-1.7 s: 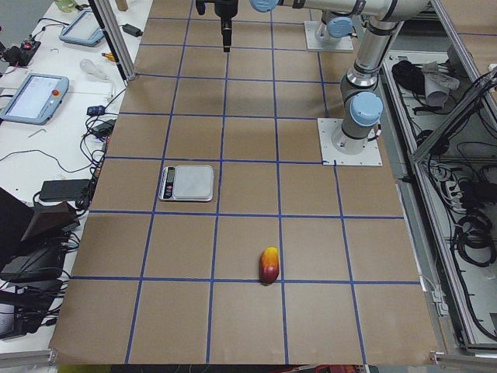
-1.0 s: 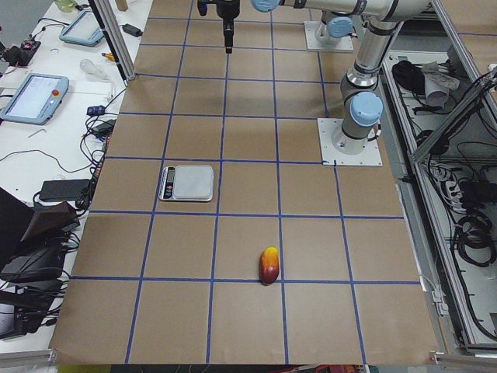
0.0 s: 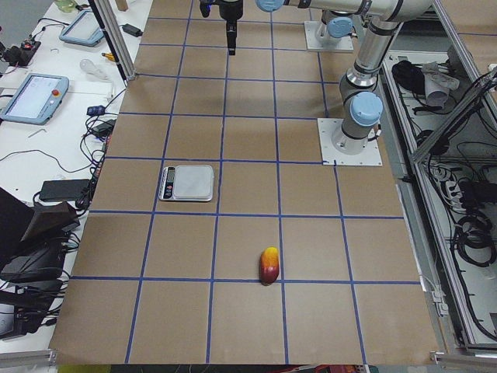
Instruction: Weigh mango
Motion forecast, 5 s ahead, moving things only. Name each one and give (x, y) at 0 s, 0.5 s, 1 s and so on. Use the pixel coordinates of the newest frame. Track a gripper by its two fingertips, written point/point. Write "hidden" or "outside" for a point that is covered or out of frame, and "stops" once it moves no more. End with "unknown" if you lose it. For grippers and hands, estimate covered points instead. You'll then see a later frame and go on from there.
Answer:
black two-finger gripper: (232, 55)/(232, 40) (238, 77)/(241, 60) (242, 115)/(251, 95) (245, 162)/(262, 140) (245, 198)/(269, 184) (245, 234)/(276, 229) (247, 265)/(283, 268) (260, 268)/(291, 269) (265, 269)/(292, 269) stops

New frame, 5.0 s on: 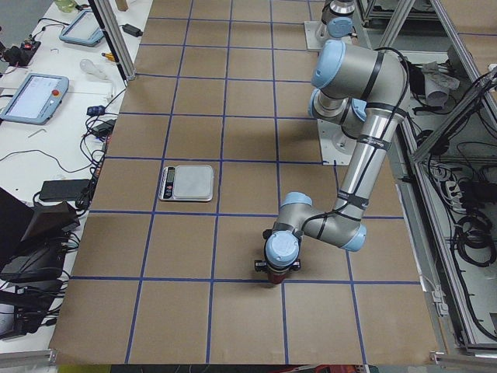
red and yellow mango: (276, 266) (248, 237) (220, 209) (202, 191) (194, 183) (187, 176) stops
black two-finger gripper: (266, 268)/(289, 268) (238, 240)/(260, 239) (210, 211)/(231, 211) (192, 193)/(213, 193) (184, 187)/(205, 186) (177, 180)/(198, 180) (174, 180)/(198, 179) (172, 180)/(199, 179) (176, 167)/(206, 166) (191, 147)/(217, 141) (209, 124)/(229, 111)

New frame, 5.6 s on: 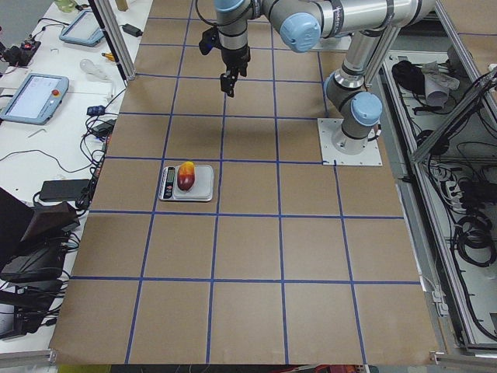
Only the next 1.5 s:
black two-finger gripper: (231, 97)/(244, 77) (230, 82)/(239, 64) (229, 67)/(233, 51) (229, 60)/(231, 44)

